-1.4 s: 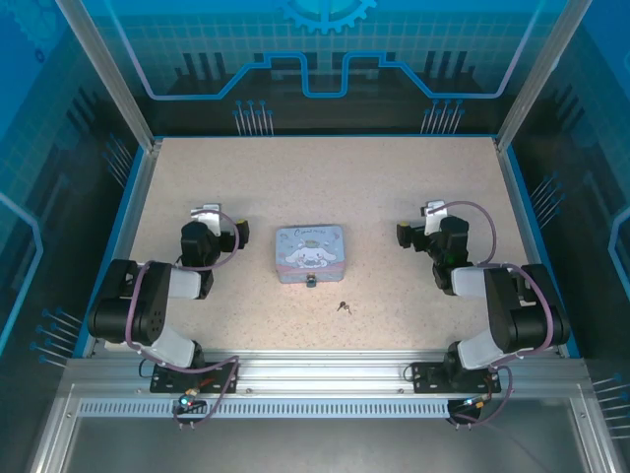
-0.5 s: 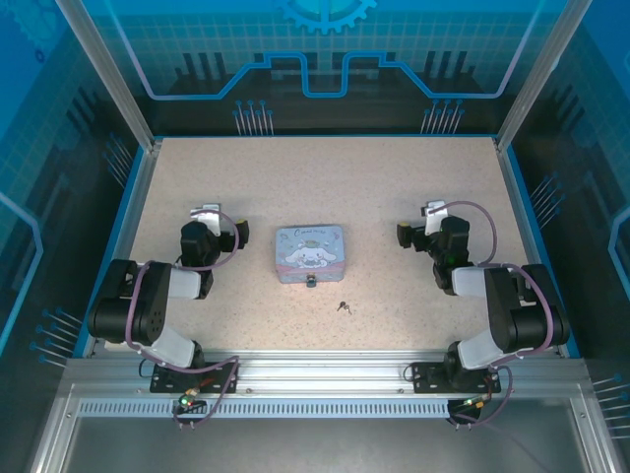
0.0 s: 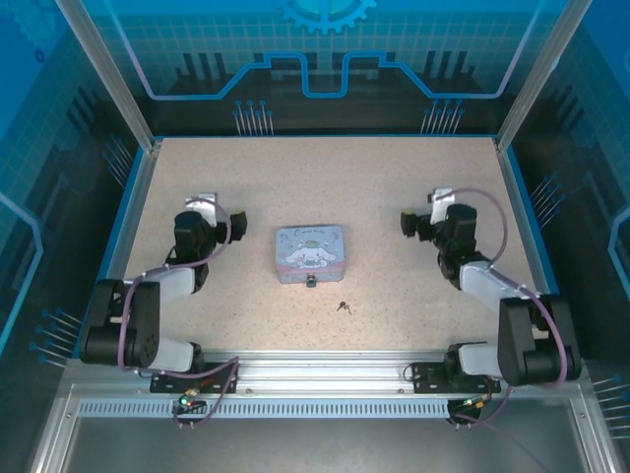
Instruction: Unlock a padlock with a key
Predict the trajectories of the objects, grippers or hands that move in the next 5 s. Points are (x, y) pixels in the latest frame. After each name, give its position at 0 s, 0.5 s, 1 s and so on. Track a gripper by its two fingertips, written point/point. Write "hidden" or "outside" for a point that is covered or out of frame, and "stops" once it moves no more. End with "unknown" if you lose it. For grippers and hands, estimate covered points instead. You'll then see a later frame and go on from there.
blue cartoon tin box: (310, 254) (310, 254) (310, 254) (310, 254) (324, 239) (339, 225) (339, 225) (339, 225) (336, 226) stops
small blue padlock: (311, 282) (311, 282) (311, 282) (311, 282) (326, 267) (342, 251) (340, 251) (339, 251) (336, 252) stops
robot's left gripper: (201, 207)/(235, 207) (215, 207)/(245, 197) (256, 251)/(285, 242) (273, 258)/(301, 249) (292, 236)/(320, 225) (306, 227)/(333, 217) (301, 227)/(329, 218) (297, 225)/(325, 217) (295, 221)/(324, 212) (298, 220)/(326, 211) (299, 229)/(326, 219)
robot's right gripper: (412, 207)/(446, 206) (407, 202)/(439, 213) (342, 255)/(370, 267) (330, 260)/(350, 270) (341, 239)/(354, 249) (340, 233)/(361, 250) (352, 228)/(376, 245) (352, 207)/(377, 221) (343, 219)/(367, 232) (340, 225)/(365, 237) (340, 226)/(365, 238)

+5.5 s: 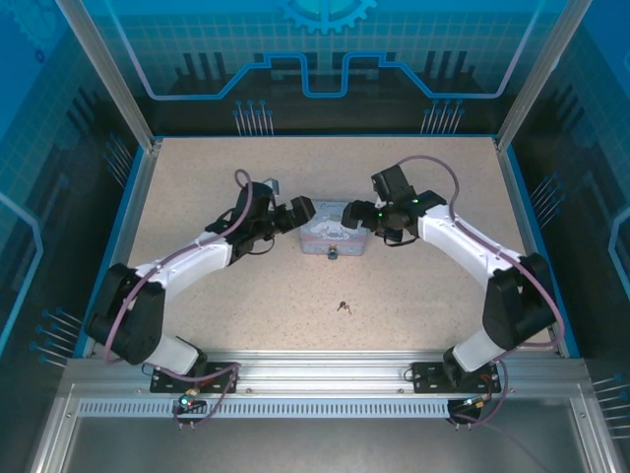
robot's left gripper: (283, 215)/(309, 203) (266, 223)/(293, 210) (264, 221)/(290, 209) (264, 221)/(290, 208) (264, 222)/(290, 209) (265, 222)/(291, 209) (267, 225)/(292, 211) stops
robot's right gripper: (349, 216)/(379, 227) (342, 267)/(362, 261) (339, 310)/(355, 298) (339, 308)/(351, 297) (342, 305)/(346, 302) (346, 300)/(346, 300) (350, 294)/(350, 294) (349, 302)/(357, 298) (346, 304)/(357, 298) (345, 303)/(354, 297) (346, 300)/(346, 300)

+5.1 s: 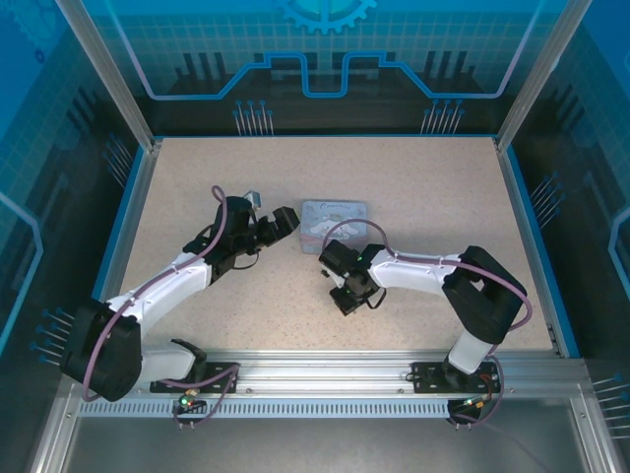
robot's right gripper: (345, 300)/(345, 300) (347, 290)/(347, 290) (355, 300)/(355, 300) (355, 307)/(369, 302) (357, 304)/(370, 300) (359, 292)/(369, 290) (353, 286)/(366, 284) (356, 292)/(366, 291) (357, 291)/(367, 290) (342, 286)/(351, 284) (345, 292)/(353, 289)

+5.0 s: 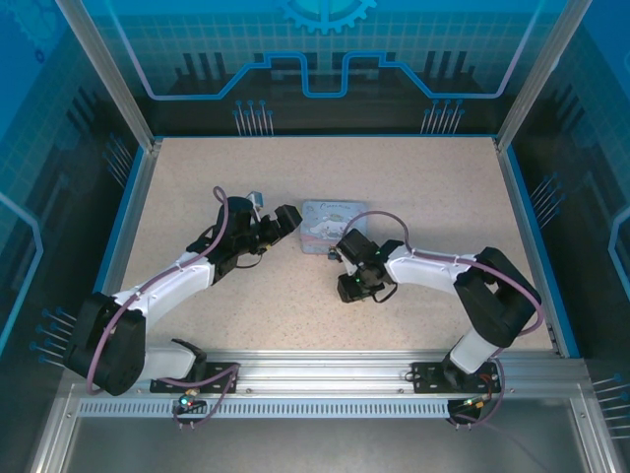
small keys on a ring: hidden hidden hidden hidden (361, 305) (355, 285) (359, 297) (363, 309) stops
robot's right gripper: (344, 291)/(352, 289) (352, 296)/(360, 294) (359, 293)/(367, 291) (363, 299)/(370, 296) (360, 291)/(360, 291) (355, 275)/(355, 275) (355, 288)/(372, 287) (363, 299)/(379, 297) (363, 303)/(376, 301) (364, 303)/(365, 303) (361, 296)/(361, 296)

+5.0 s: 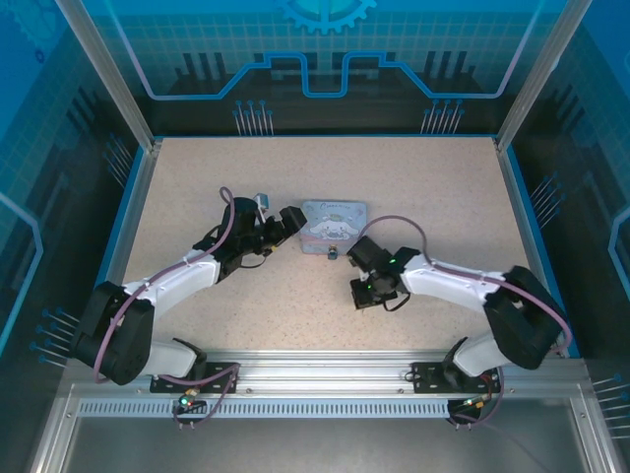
small keys on a ring: (362, 307) (354, 268) (351, 251) (352, 248) (354, 246) (356, 243) (358, 241) (350, 231) (341, 222) stops
robot's left gripper: (282, 229)/(304, 213) (311, 219)/(325, 209) (340, 220)/(346, 213) (356, 215)/(357, 212) (359, 219)/(360, 216) (362, 223)/(363, 221) (362, 223)/(362, 223) (348, 215)/(348, 215) (335, 203)/(335, 203) stops
robot's right gripper: (360, 295)/(361, 295) (353, 258)/(353, 258) (352, 241)/(352, 241) (352, 236)/(352, 236) (355, 234)/(355, 234) (356, 234)/(356, 234) (358, 231)/(365, 235) (372, 226)/(380, 233) (362, 213)/(367, 219) (340, 208)/(344, 212) (338, 211)/(341, 213)

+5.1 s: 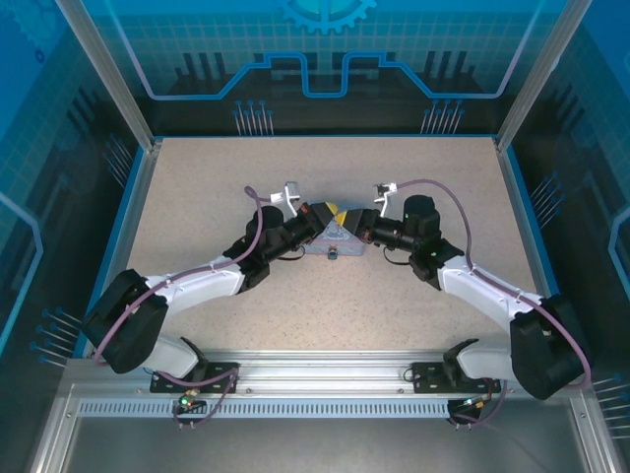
small keys on a ring: (338, 219) (339, 220) (334, 223) hidden hidden hidden (329, 224) (328, 204) (328, 191) (326, 186) (326, 185)
robot's left gripper: (333, 202)/(334, 201) (315, 201)/(325, 191) (316, 205)/(329, 192) (321, 212)/(329, 203) (325, 216)/(332, 208) (330, 212)/(330, 212) (329, 215)/(329, 215) (323, 188)/(323, 188) (318, 170)/(318, 170) stops
robot's right gripper: (339, 212)/(340, 213) (342, 217)/(342, 217) (336, 218)/(336, 218) (329, 222)/(329, 222) (332, 218)/(332, 218) (331, 220)/(331, 220) (366, 199)/(379, 199) (349, 187)/(353, 196) (334, 176)/(336, 185) (328, 172)/(329, 176) (327, 174)/(327, 175)

